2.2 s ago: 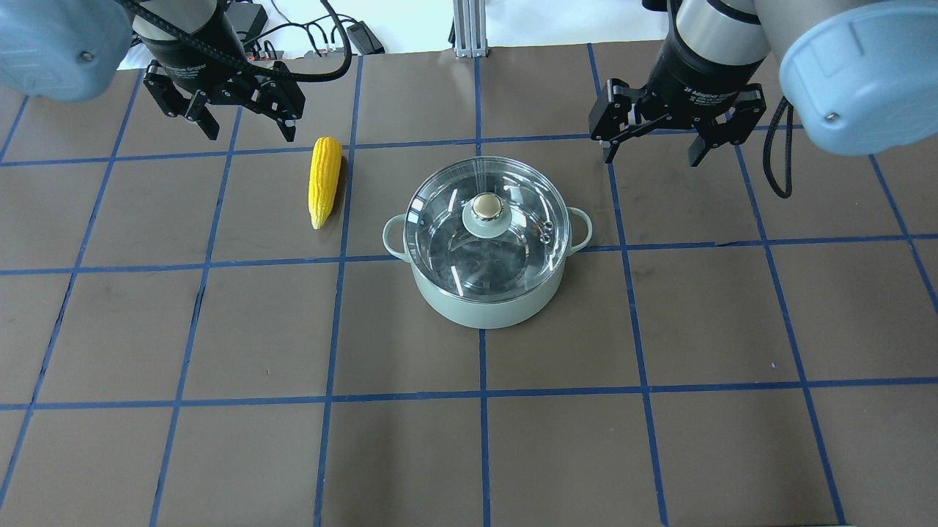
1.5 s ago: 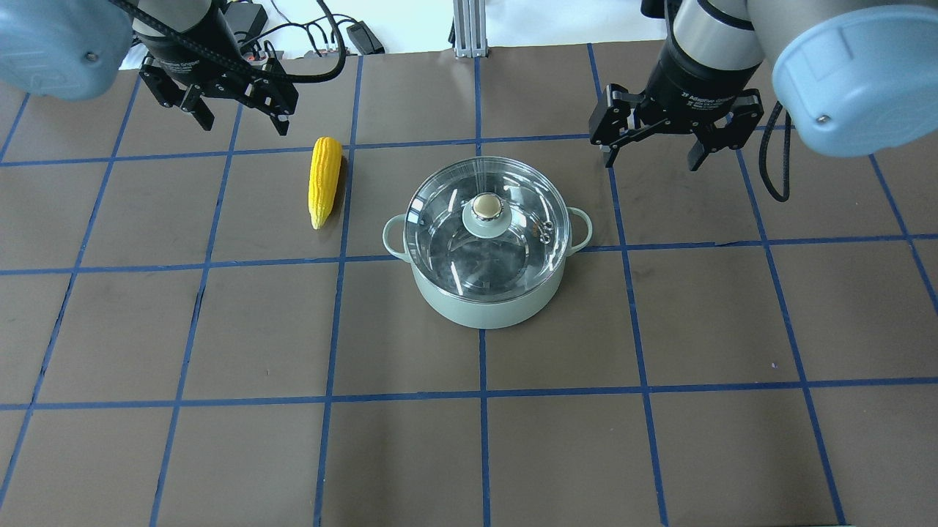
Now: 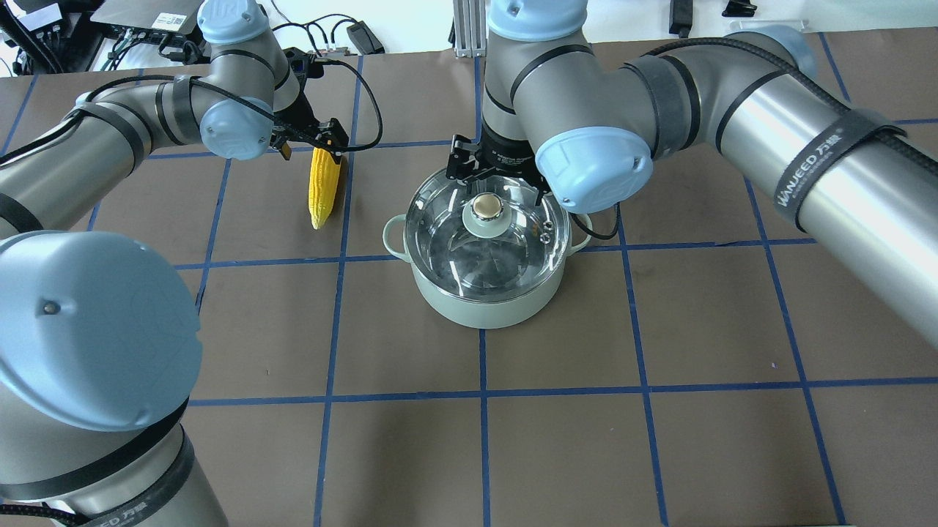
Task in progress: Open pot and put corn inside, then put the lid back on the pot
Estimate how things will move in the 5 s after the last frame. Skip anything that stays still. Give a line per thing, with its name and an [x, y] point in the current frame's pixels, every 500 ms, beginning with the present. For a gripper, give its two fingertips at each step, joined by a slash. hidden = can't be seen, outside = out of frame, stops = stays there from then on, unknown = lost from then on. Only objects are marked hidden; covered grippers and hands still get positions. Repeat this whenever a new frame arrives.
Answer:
yellow corn cob: [324, 181] [324, 181] [323, 181] [320, 180] [301, 171] [285, 163] [305, 166] [325, 169] [394, 185] [448, 213] [498, 241]
glass pot lid with knob: [487, 227] [487, 227] [487, 227] [487, 227] [487, 227] [490, 224] [524, 197] [559, 170] [653, 151] [676, 153] [688, 156]
robot's left gripper: [289, 157]/[335, 160] [301, 166]/[345, 167] [315, 168]/[346, 168] [316, 164]/[338, 164] [300, 158]/[322, 157] [279, 143]/[299, 142] [287, 140]/[309, 140] [301, 143]/[324, 142] [379, 161]/[402, 158] [455, 190]/[478, 188] [489, 215]/[510, 213]
robot's right gripper: [473, 195]/[535, 203] [464, 207]/[524, 215] [467, 210]/[518, 216] [469, 208]/[513, 214] [471, 209]/[510, 215] [473, 209]/[506, 214] [472, 185]/[505, 190] [513, 145]/[548, 150] [642, 124]/[679, 125] [678, 125]/[716, 126] [678, 129]/[716, 129]

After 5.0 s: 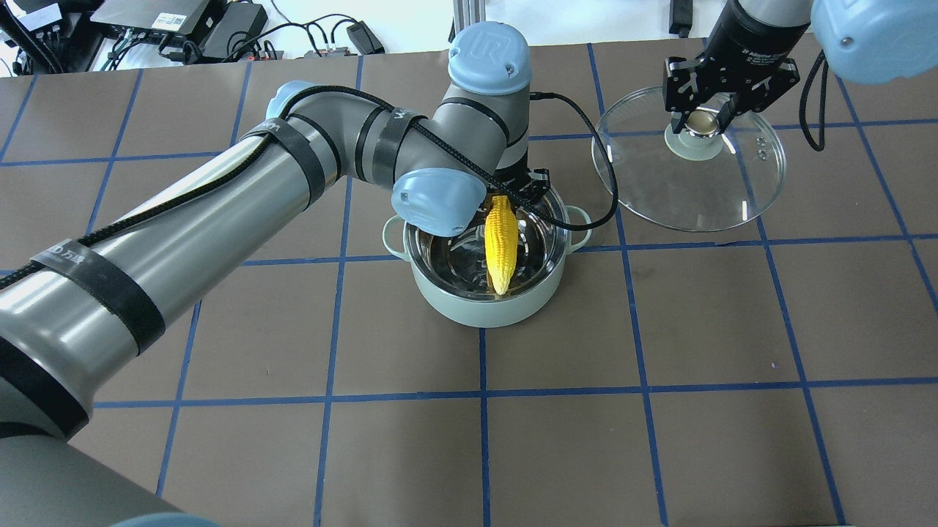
glass pot lid with knob: [689, 157] [687, 157] [664, 161] [599, 176] [515, 198] [500, 210] [491, 220] stops
robot's left gripper: [489, 215]/[510, 214] [478, 218]/[519, 215] [449, 204]/[509, 201] [348, 166]/[412, 160] [257, 145]/[326, 136] [242, 151]/[312, 141] [240, 156]/[311, 147] [240, 157]/[310, 147] [240, 157]/[310, 148] [238, 159]/[309, 150] [224, 159]/[296, 152]
robot's right gripper: [678, 129]/[716, 130] [677, 131]/[714, 131] [656, 133]/[694, 133] [601, 147]/[638, 148] [501, 172]/[536, 174] [483, 194]/[517, 196] [477, 201]/[510, 203] stops

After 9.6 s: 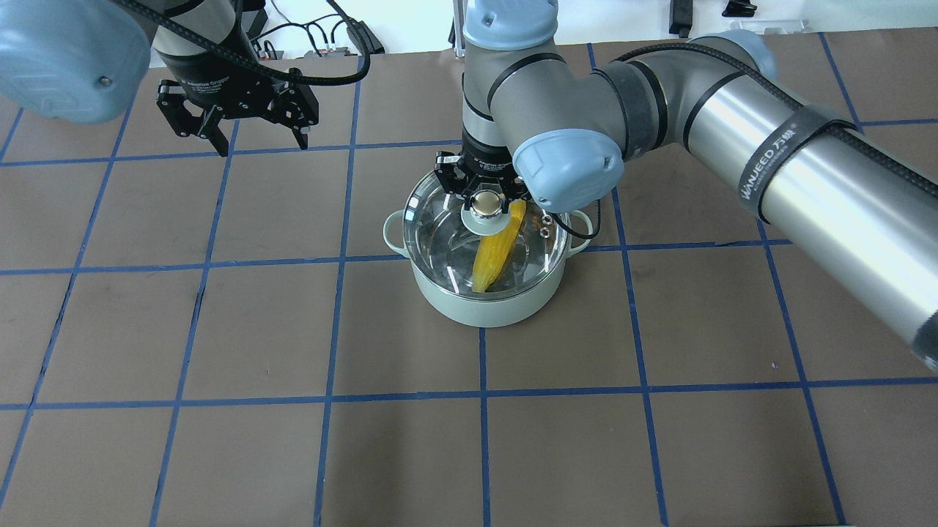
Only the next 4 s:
robot's right gripper: [471, 208]/[503, 211] [472, 208]/[505, 210] [471, 211]/[507, 214] [460, 202]/[521, 207] [481, 169]/[549, 169] [522, 142]/[597, 143] [625, 122]/[705, 123] [636, 149]/[717, 147] [637, 163]/[718, 158]

